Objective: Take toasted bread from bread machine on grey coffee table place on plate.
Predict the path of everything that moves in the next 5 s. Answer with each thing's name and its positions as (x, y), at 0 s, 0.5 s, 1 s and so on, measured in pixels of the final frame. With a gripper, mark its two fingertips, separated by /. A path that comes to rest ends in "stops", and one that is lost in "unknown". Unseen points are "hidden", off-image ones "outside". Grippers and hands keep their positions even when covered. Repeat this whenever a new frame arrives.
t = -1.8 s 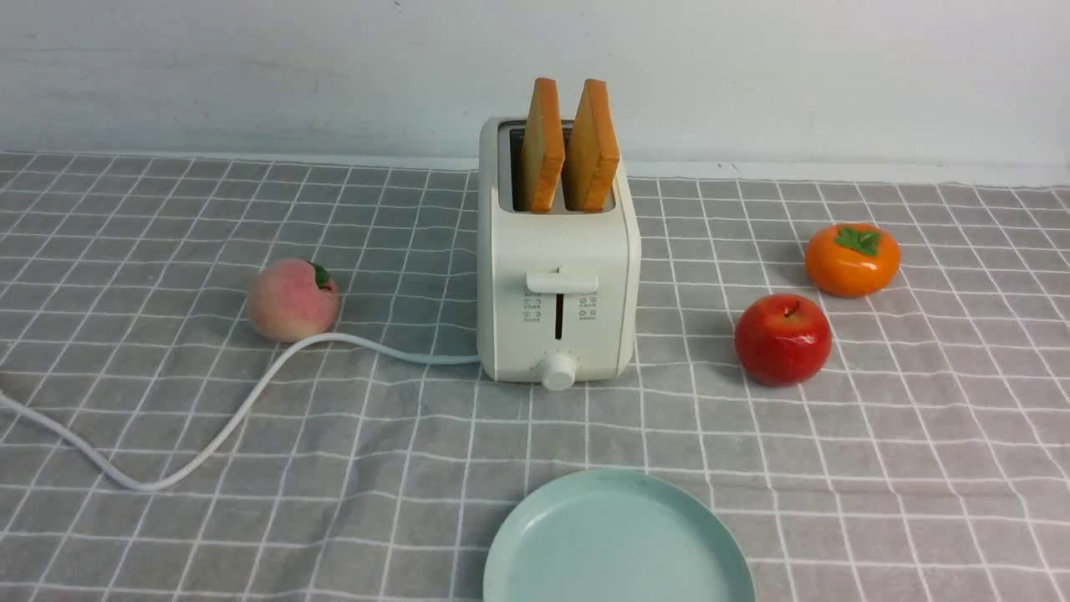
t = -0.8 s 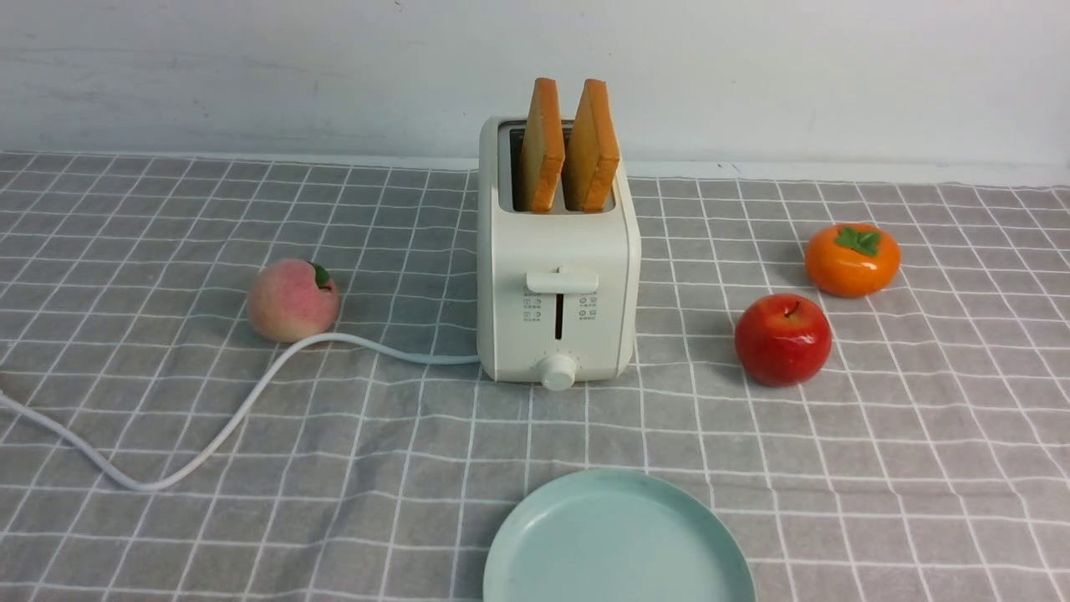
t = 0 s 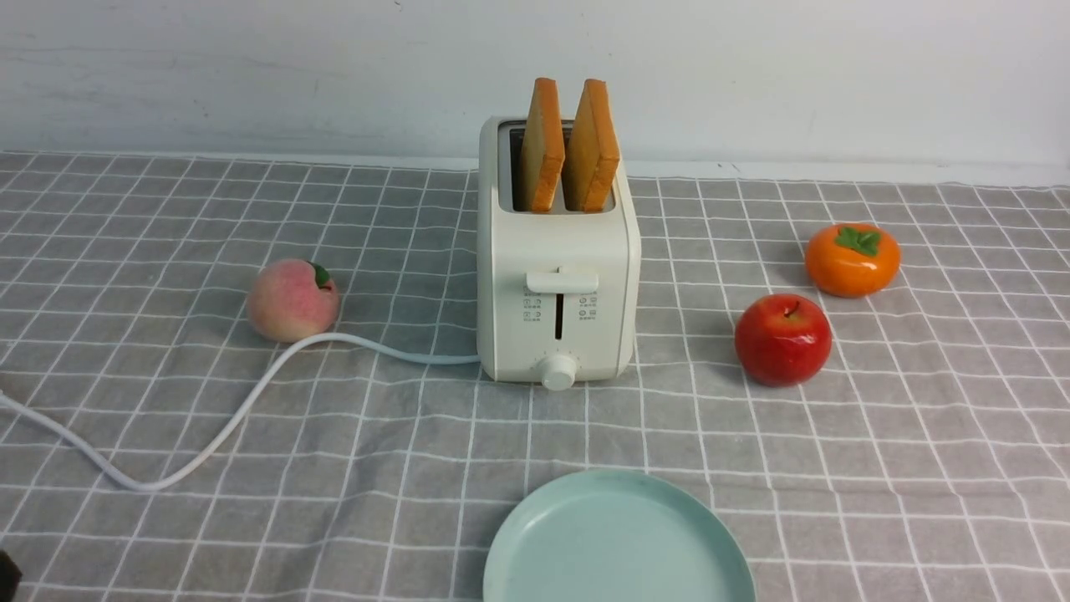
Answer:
toasted bread slice: (592, 164) (592, 164) (592, 164) (592, 164) (592, 162) (593, 153) (593, 144) (693, 143) (715, 285) (602, 524) (612, 544)
robot's left gripper: outside/(0, 580) outside outside outside (165, 431)/(208, 418) (167, 456)/(210, 443) (175, 479)/(218, 465) (182, 398)/(223, 385) (173, 298)/(216, 295) (202, 311)/(243, 306) (226, 281)/(271, 274)
robot's right gripper: outside outside outside outside (690, 204)/(718, 199) (599, 157)/(658, 153) (591, 156)/(615, 156) outside (728, 346)/(740, 350) (638, 494)/(662, 512) (742, 394)/(788, 385)

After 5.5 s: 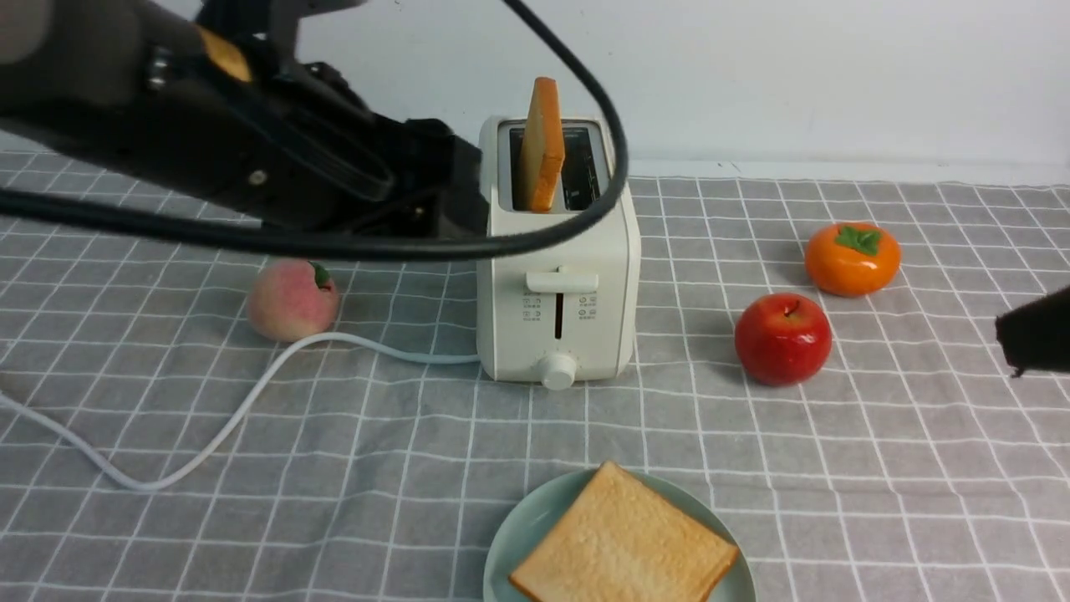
toasted bread slice: (543, 164) (543, 164) (536, 158) (480, 107) (453, 201) (639, 496) (672, 515) (623, 536) (612, 542) stops
robot's left gripper: (399, 226)/(478, 224) (440, 191)/(517, 190) (509, 144)/(577, 148) (516, 92)/(531, 93) (346, 75)/(367, 79) (592, 521)/(607, 521) (624, 487)/(637, 485) (544, 500)/(625, 505) (307, 492)/(358, 506) outside outside
robot's right gripper: (1008, 340)/outside (965, 239)/(1039, 227) (942, 234)/(1014, 224) (943, 235)/(1015, 225) (947, 241)/(1019, 229) (899, 314)/(957, 290) (856, 339)/(895, 298) (857, 336)/(895, 294) (915, 379)/(942, 362) outside outside

